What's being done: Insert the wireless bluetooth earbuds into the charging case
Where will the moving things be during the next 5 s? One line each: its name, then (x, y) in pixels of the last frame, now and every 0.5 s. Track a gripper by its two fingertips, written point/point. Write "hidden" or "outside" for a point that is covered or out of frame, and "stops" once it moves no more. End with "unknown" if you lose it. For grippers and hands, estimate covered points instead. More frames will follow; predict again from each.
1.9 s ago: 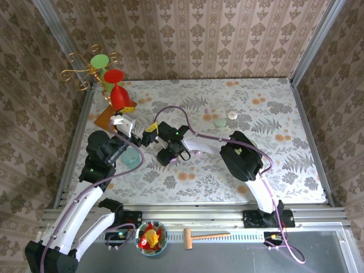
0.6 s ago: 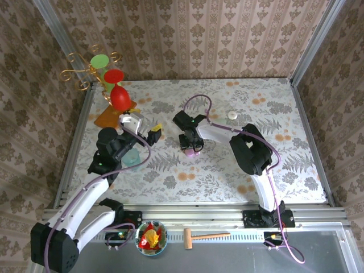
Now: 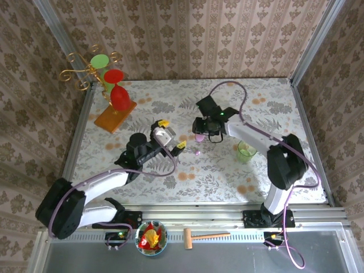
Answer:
purple charging case: (200, 136) (198, 133) (197, 129) (196, 127) (190, 126) (186, 128) (188, 135) (188, 135) (188, 134) stops
robot's left gripper: (170, 123)/(184, 140) (189, 128)/(197, 140) (192, 125)/(197, 132) (192, 126)/(196, 132) (187, 126)/(191, 132) (185, 130)/(187, 136) (187, 136)/(188, 142) (187, 136)/(188, 143) (186, 130)/(188, 144) (186, 129)/(188, 139) (187, 128)/(189, 139)
robot's right gripper: (196, 130)/(203, 130) (196, 123)/(202, 126) (193, 121)/(198, 124) (193, 120)/(199, 124) (196, 112)/(206, 115) (198, 137)/(202, 123) (194, 145)/(193, 129) (192, 141)/(191, 134) stops

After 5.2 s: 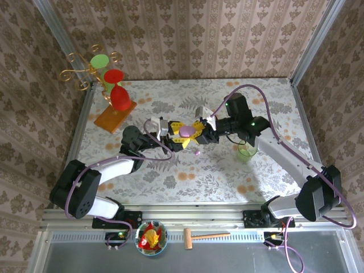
purple charging case: (187, 131) (187, 131) (187, 131) (188, 131) (187, 131) (186, 130) (186, 130) (187, 129) (185, 127) (182, 125) (181, 124)
robot's left gripper: (188, 128)/(189, 139) (188, 128)/(189, 139) (187, 129)/(189, 137) (188, 130)/(188, 137) (187, 130)/(188, 137) (187, 130)/(188, 137) (187, 131)/(188, 138) (187, 131)/(188, 137) (185, 127)/(186, 134) (182, 125)/(184, 131) (181, 125)/(183, 132)
robot's right gripper: (191, 137)/(191, 131) (190, 136)/(191, 131) (190, 136)/(191, 131) (190, 138)/(191, 130) (193, 139)/(195, 127) (192, 136)/(194, 125) (193, 127)/(197, 116) (194, 128)/(199, 114) (198, 123)/(206, 112) (205, 104)/(217, 101) (208, 104)/(219, 103)

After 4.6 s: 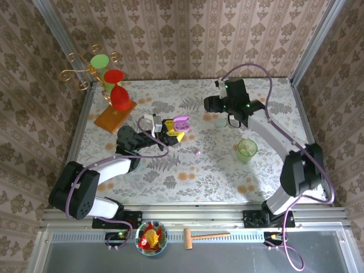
purple charging case: (181, 124) (181, 124) (181, 125) (181, 125) (180, 125) (180, 124) (179, 124) (177, 121) (173, 115) (176, 115) (177, 115)
purple earbud: hidden hidden hidden hidden hidden hidden (198, 121) (196, 119) (186, 119) (178, 115) (176, 117)
robot's left gripper: (182, 125)/(183, 132) (181, 125)/(183, 132) (181, 125)/(183, 132) (181, 126)/(183, 132) (181, 126)/(182, 132) (179, 125)/(181, 131) (178, 124)/(181, 130) (178, 123)/(180, 129) (173, 116)/(177, 121) (176, 117)/(180, 122) (178, 116)/(182, 122)
robot's right gripper: (207, 102)/(220, 100) (207, 106)/(216, 104) (203, 109)/(210, 107) (205, 110)/(209, 109) (206, 113)/(208, 112) (208, 115)/(209, 116) (199, 118)/(200, 119) (195, 116)/(196, 117) (186, 115)/(187, 116) (177, 111)/(178, 111) (175, 114)/(176, 114)

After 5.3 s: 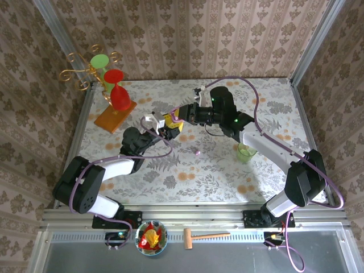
purple charging case: (177, 115) (178, 115) (178, 115) (178, 114) (174, 113) (168, 111) (163, 110) (161, 109) stops
purple earbud: (176, 118) (176, 118) (176, 118) (176, 118) (171, 116) (166, 115) (160, 113) stops
purple earbud: (197, 153) (197, 153) (197, 153) (197, 153) (197, 153) (197, 153) (197, 153) (197, 153) (198, 162) (199, 166) hidden
robot's left gripper: (178, 117)/(182, 122) (179, 118)/(183, 123) (179, 117)/(183, 122) (179, 117)/(183, 121) (176, 113)/(180, 118) (165, 111)/(169, 115) (162, 111)/(166, 115) stops
robot's right gripper: (175, 114)/(176, 115) (175, 115)/(177, 116) (175, 114)/(178, 115) (177, 113)/(180, 114) (186, 116)/(193, 115) (200, 137)/(208, 136) (193, 150)/(201, 148) (189, 150)/(197, 149) (190, 158)/(198, 157) (191, 156)/(200, 155) (197, 164)/(202, 159)

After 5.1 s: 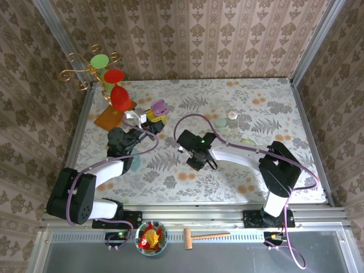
purple charging case: (160, 108) (159, 107) (159, 106) (159, 106) (159, 106) (159, 106) (166, 112) (175, 119) (181, 125) (183, 128) (184, 129)
purple earbud: (158, 112) (158, 111) (157, 110) (157, 110) (157, 110) (157, 110) (164, 116) (172, 122) (178, 127) (180, 129) (180, 130)
robot's left gripper: (160, 111)/(164, 115) (159, 111)/(164, 115) (159, 109)/(164, 113) (159, 109)/(164, 113) (159, 109)/(164, 113) (159, 109)/(164, 113) (162, 111)/(166, 116) (175, 122)/(178, 128) (181, 126)/(182, 133) (182, 128)/(183, 135) (184, 130)/(184, 136)
robot's right gripper: (196, 164)/(200, 158) (199, 165)/(201, 160) (199, 165)/(201, 161) (199, 167)/(201, 162) (199, 166)/(200, 163) (200, 163)/(201, 160) (196, 147)/(198, 145) (188, 137)/(190, 136) (188, 129)/(189, 128) stops

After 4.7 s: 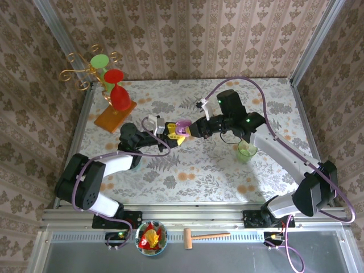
purple charging case: (184, 129) (184, 129) (185, 130) (184, 130) (184, 130) (184, 130) (184, 128) (184, 126) (183, 121) (188, 121) (189, 121)
robot's left gripper: (184, 130)/(184, 136) (184, 130)/(184, 136) (184, 130)/(185, 137) (184, 131)/(185, 137) (184, 130)/(185, 137) (184, 130)/(185, 137) (184, 130)/(185, 137) (183, 124)/(185, 131) (183, 120)/(185, 126) (173, 116)/(182, 134) (159, 118)/(173, 134)
robot's right gripper: (187, 130)/(188, 129) (187, 131)/(188, 130) (188, 132)/(190, 131) (188, 133)/(191, 131) (188, 132)/(193, 129) (190, 122)/(201, 117) (188, 125)/(200, 122) (187, 122)/(192, 127) (183, 118)/(184, 122) (189, 118)/(190, 120) (189, 118)/(192, 120)

